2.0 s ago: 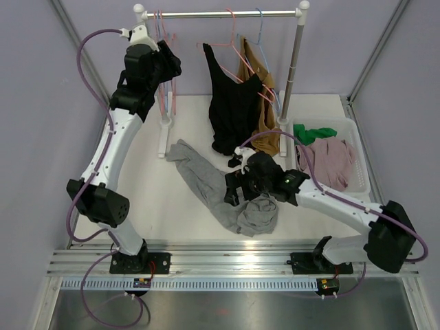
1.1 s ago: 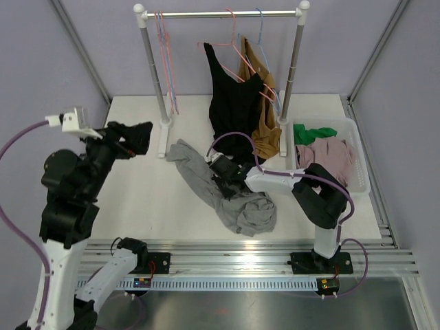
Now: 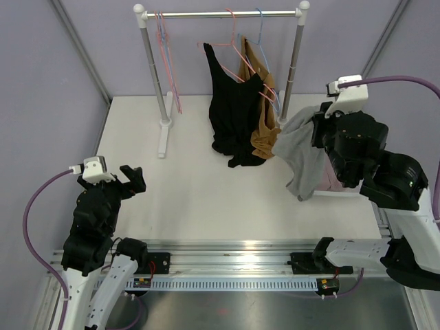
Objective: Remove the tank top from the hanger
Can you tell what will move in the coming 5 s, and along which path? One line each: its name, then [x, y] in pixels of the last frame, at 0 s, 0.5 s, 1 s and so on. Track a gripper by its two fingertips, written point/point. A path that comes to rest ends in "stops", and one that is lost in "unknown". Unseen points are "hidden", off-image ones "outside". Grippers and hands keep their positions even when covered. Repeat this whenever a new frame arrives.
grey tank top: [303, 148] [327, 144] [330, 121] [315, 146] stops
black tank top: [234, 113] [234, 113] [234, 113] [234, 113] [234, 113] [234, 113] [234, 113] [234, 114] [233, 118] [224, 112] [208, 122]
pink hanger: [237, 63] [237, 63] [237, 63] [237, 63] [237, 63] [237, 63] [237, 63] [235, 64] [227, 65] [210, 58] [198, 78]
robot's left gripper: [113, 174]/[140, 167] [113, 174]/[140, 167] [114, 173]/[141, 167] [117, 171]/[144, 165] [127, 130]/[154, 126] [186, 90]/[216, 89] [223, 72]/[252, 68] [228, 67]/[249, 62] [228, 64]/[229, 64] [215, 52]/[215, 52] [200, 65]/[201, 65]
robot's right gripper: [317, 114]/[317, 114] [349, 90]/[349, 90] [353, 68]/[353, 68] [325, 141]/[325, 141] [318, 147]/[333, 151] [331, 118]/[357, 129] [301, 139]/[320, 148] [286, 147]/[303, 153] [283, 148]/[300, 153] [283, 149]/[301, 153] [281, 147]/[298, 150]

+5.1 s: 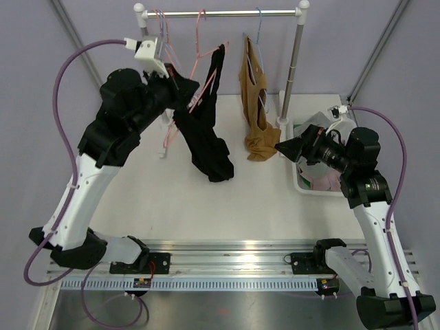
black tank top: [205, 125] [201, 174] [199, 179] [203, 179] [210, 178] [218, 182] [225, 192] stops
pink hanger: [197, 84] [193, 162] [186, 172] [190, 177] [201, 164] [210, 113] [198, 88] [189, 95] [191, 64] [189, 57] [188, 63]
robot's left gripper: [197, 82]/[197, 82] [190, 163]/[191, 163] [183, 176]/[183, 177] [185, 187]/[185, 187] [194, 178]/[194, 178] [216, 122]/[216, 123] [188, 97]/[188, 97] [197, 104]/[198, 104] [189, 59]/[189, 59] [188, 54]/[188, 54] [191, 67]/[191, 67]
robot's right gripper: [276, 146]/[290, 146] [228, 156]/[241, 150] [220, 151]/[222, 150] [250, 132]/[250, 132] [251, 146]/[251, 146] [250, 177]/[250, 177] [258, 186]/[258, 186] [231, 189]/[250, 182] stops

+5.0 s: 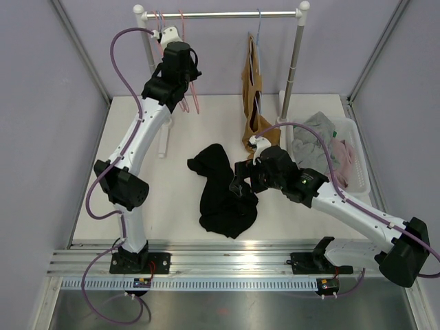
black tank top: [223, 194] [223, 194] [223, 194] [223, 193] [240, 170] [300, 135] [329, 132] [316, 150] stops
robot's left gripper: [191, 67]/[191, 67] [185, 73]/[195, 68] [160, 85]/[185, 77] [129, 149]/[156, 145] [116, 176]/[144, 172] [114, 176]/[142, 172] [116, 176]/[144, 172] [115, 176]/[143, 171] [116, 167]/[144, 164] [127, 173]/[154, 171] [132, 173]/[159, 172]
robot's right gripper: [231, 187]/[251, 180] [229, 187]/[248, 179] [222, 193]/[242, 184] [225, 187]/[225, 187] [248, 149]/[248, 149] [335, 105]/[335, 105] [340, 104]/[340, 104] [315, 156]/[317, 156] [322, 119]/[348, 128] [265, 89]/[285, 89] [256, 68]/[266, 67]

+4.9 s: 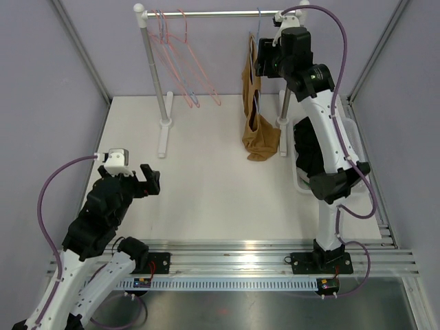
brown tank top: [258, 109] [258, 106] [257, 105] [259, 95] [260, 111] [263, 172] [261, 178] [254, 179] [240, 184] [249, 207] [237, 210]
blue hanger: [256, 63] [256, 63] [256, 63] [262, 55] [268, 83] [270, 151] [267, 160] [264, 168] [253, 170] [248, 114] [276, 83]
robot's left gripper: [132, 173]/[158, 172] [134, 173]/[160, 172] [136, 173]/[162, 173] [136, 173]/[162, 173] [140, 159]/[166, 159] [192, 133]/[215, 142] [214, 135]/[232, 145] [201, 134]/[201, 134] [176, 138]/[177, 138] [216, 183]/[217, 184] [184, 178]/[200, 183]
robot's right gripper: [255, 66]/[272, 65] [258, 66]/[262, 66] [261, 63]/[261, 63] [265, 51]/[265, 51] [273, 80]/[273, 80] [280, 152]/[280, 152] [276, 164]/[276, 164] [273, 168]/[273, 168] [270, 177]/[270, 177] [263, 132]/[263, 132] [282, 93]/[282, 93]

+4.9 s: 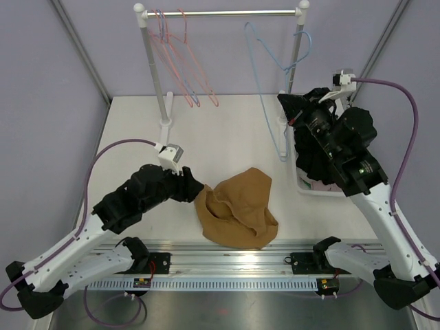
brown tank top: [237, 210] [236, 210] [236, 210] [236, 210] [236, 210] [236, 210] [232, 211] [256, 176] [298, 151] [322, 154] [326, 157]
blue hanger: [276, 86] [282, 61] [283, 52] [281, 62] stops
robot's left gripper: [191, 181]/[203, 185] [148, 178]/[173, 185] [141, 183]/[167, 188] [139, 182]/[165, 187] [121, 182]/[149, 179] [120, 182]/[148, 178] [121, 182]/[149, 179] [121, 182]/[149, 179] [120, 182]/[147, 179] [118, 182]/[146, 179] [112, 185]/[139, 179]
robot's right gripper: [280, 95]/[280, 95] [282, 69]/[282, 69] [285, 53]/[285, 53] [274, 61]/[292, 62] [253, 136]/[276, 130] [233, 199]/[254, 189] [232, 218]/[241, 212] [249, 182]/[249, 182] [326, 132]/[326, 132] [328, 158]/[328, 158] [329, 147]/[348, 153]

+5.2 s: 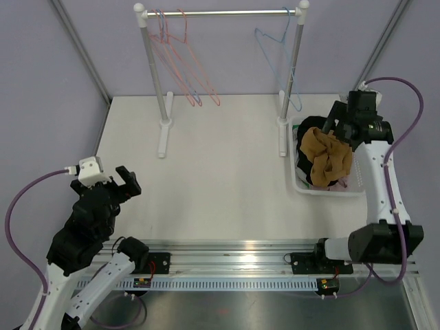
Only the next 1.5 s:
robot's left gripper: [105, 181]/[133, 173] [104, 175]/[134, 169] [100, 182]/[131, 178] [96, 187]/[127, 181]
robot's right gripper: [329, 131]/[355, 140] [308, 159]/[336, 161] [323, 178]/[353, 181] [321, 178]/[351, 181]

